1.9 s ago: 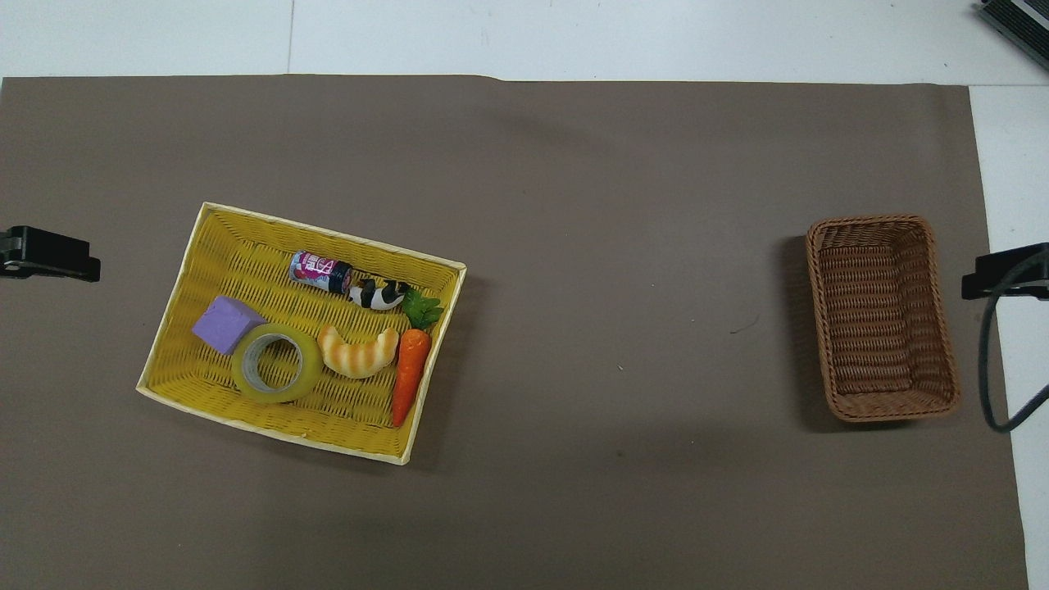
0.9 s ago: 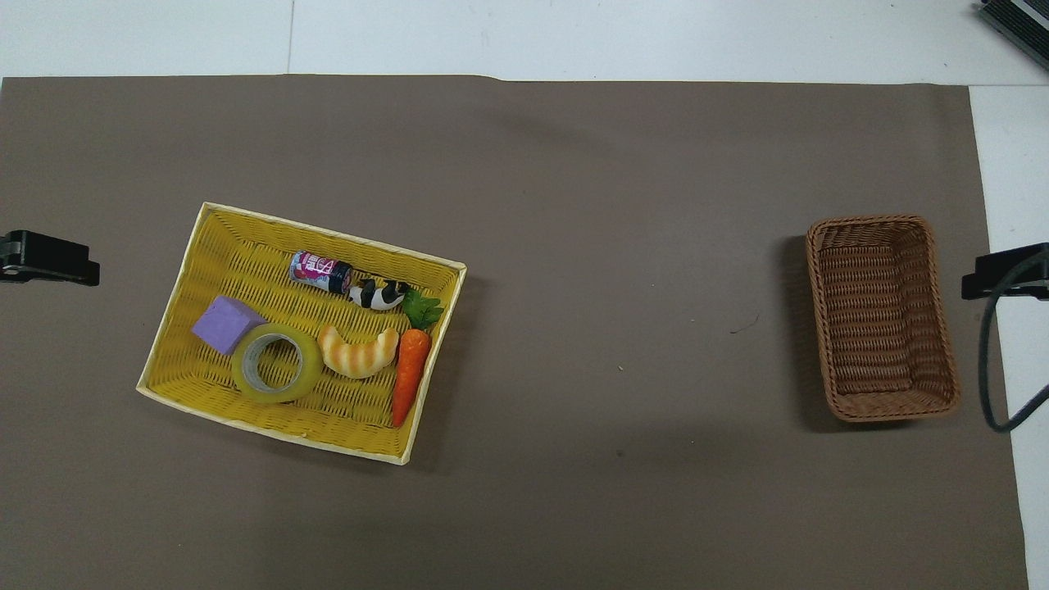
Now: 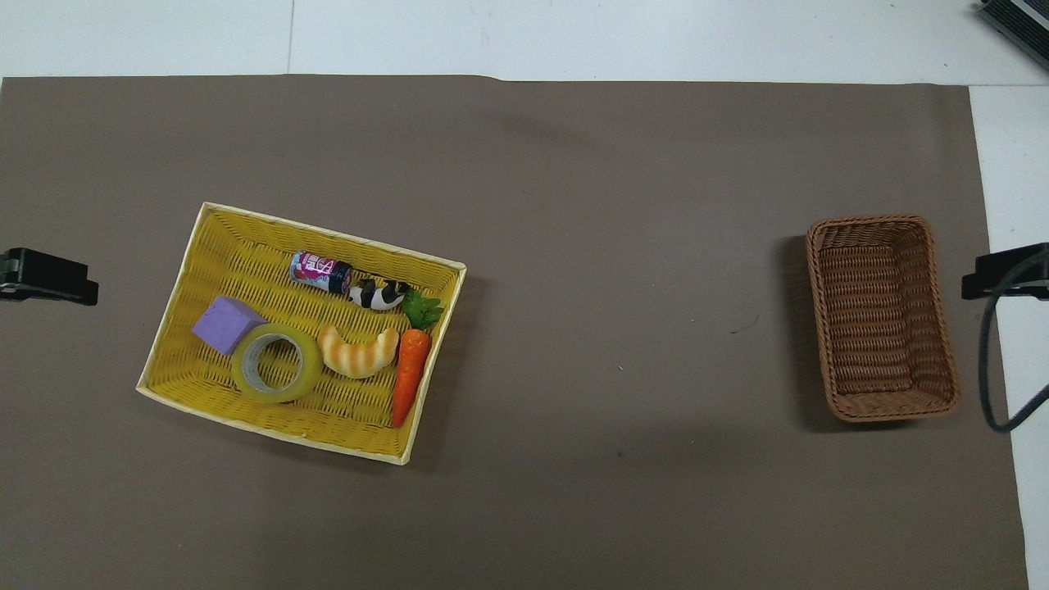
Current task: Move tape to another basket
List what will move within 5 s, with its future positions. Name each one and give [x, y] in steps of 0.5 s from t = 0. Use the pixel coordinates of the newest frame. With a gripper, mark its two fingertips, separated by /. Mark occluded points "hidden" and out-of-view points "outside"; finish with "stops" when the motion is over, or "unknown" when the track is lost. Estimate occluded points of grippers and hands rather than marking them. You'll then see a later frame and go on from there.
yellow tape roll: [277, 362] [277, 362] [277, 362] [277, 362] [277, 362] [277, 362] [277, 362] [277, 362] [276, 370] [256, 344] [215, 306]
robot's left gripper: [88, 293]/outside [89, 302]/outside [95, 312]/[1, 316] [107, 320]/[16, 325] [150, 339]/[68, 343] [189, 361]/[116, 366] [234, 362]/[170, 366] [265, 363]/[206, 366] [256, 373]/[239, 374] [235, 352]/[220, 354] [190, 310]/[172, 311]
robot's right gripper: outside/[972, 287] outside/[972, 287] outside/[972, 287] outside/[972, 287] outside/[968, 289] outside/[968, 290] outside/[968, 290] outside/[968, 290] outside/[968, 290] outside/[968, 290] [970, 286]/[887, 281]

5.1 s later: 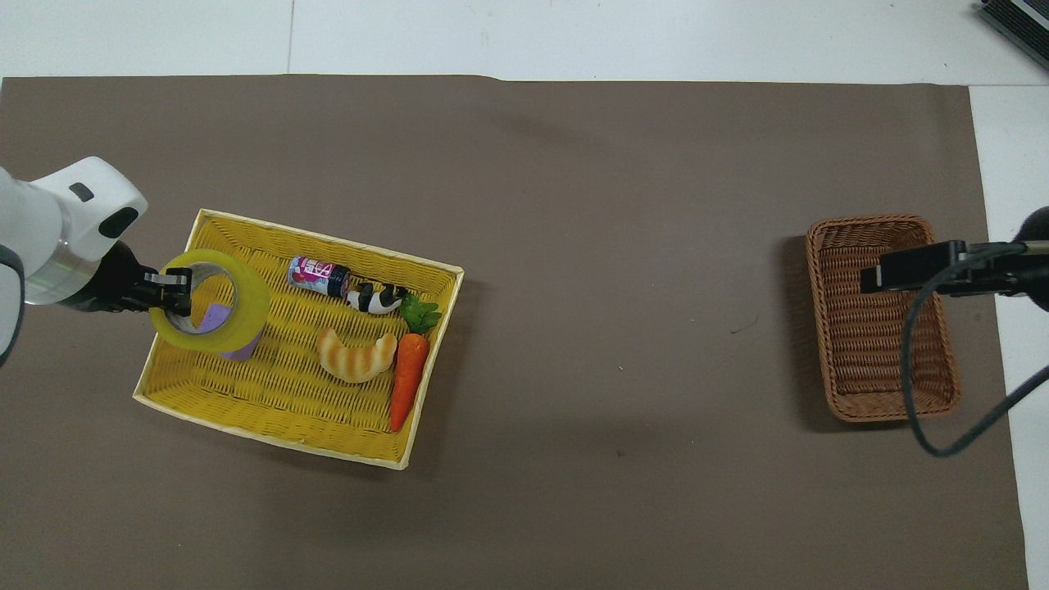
yellow tape roll: [210, 302] [286, 291] [369, 278] [466, 279] [532, 282] [548, 274] [549, 262] [616, 228] [760, 192] [870, 225] [893, 284]
robot's left gripper: [184, 306]/[166, 307] [204, 296]/[185, 297] [341, 276]/[324, 278] [450, 283]/[433, 284] [502, 282]/[484, 283] [520, 282]/[498, 282] [530, 261]/[452, 268] [413, 215]/[339, 235] [292, 218]/[209, 233] [150, 230]/[51, 238] [70, 250]/outside
robot's right gripper: [950, 284]/[868, 280] [803, 254]/[729, 226] [690, 278]/[624, 240] [582, 297]/[523, 263] [586, 293]/[528, 269] [572, 283]/[544, 271] [568, 273]/[564, 271] [604, 248]/[602, 246] [767, 196]/[766, 194] [880, 234]/[880, 233] [894, 295]/[894, 294]

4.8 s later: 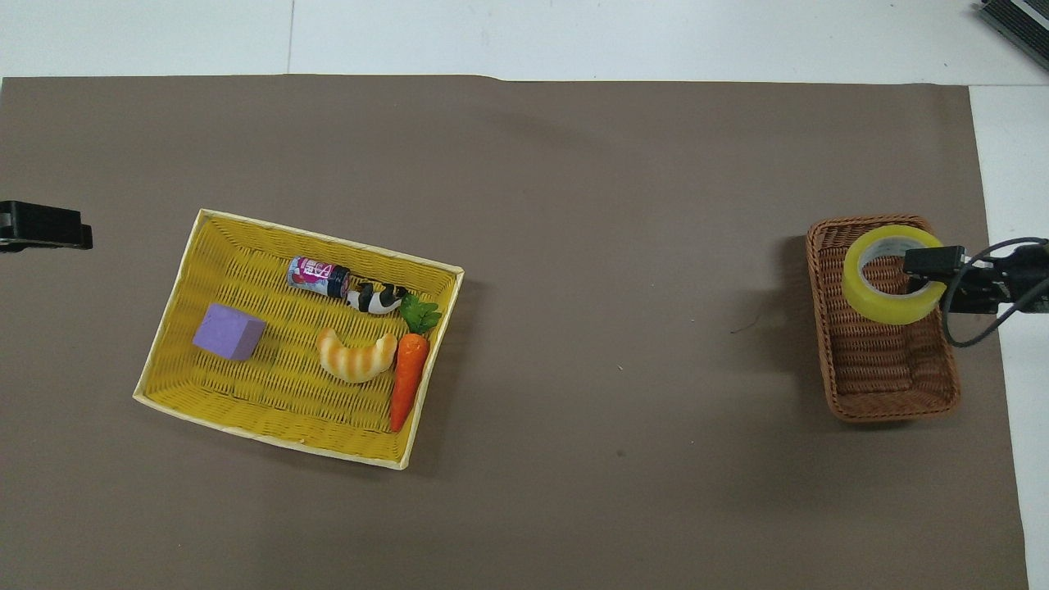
yellow tape roll: [895, 274] [890, 302] [882, 311] stops
robot's left gripper: [84, 235]/outside [64, 272]/outside [49, 281]/outside [53, 286]/outside stops
robot's right gripper: [894, 281]/[893, 281] [894, 310]/[894, 310] [886, 315]/[881, 314] [903, 314]/[872, 306] [934, 251]/[895, 246] [958, 197]/[898, 197] [941, 211]/[868, 205] outside/[966, 248] outside/[983, 308] outside/[980, 310] outside/[957, 315]

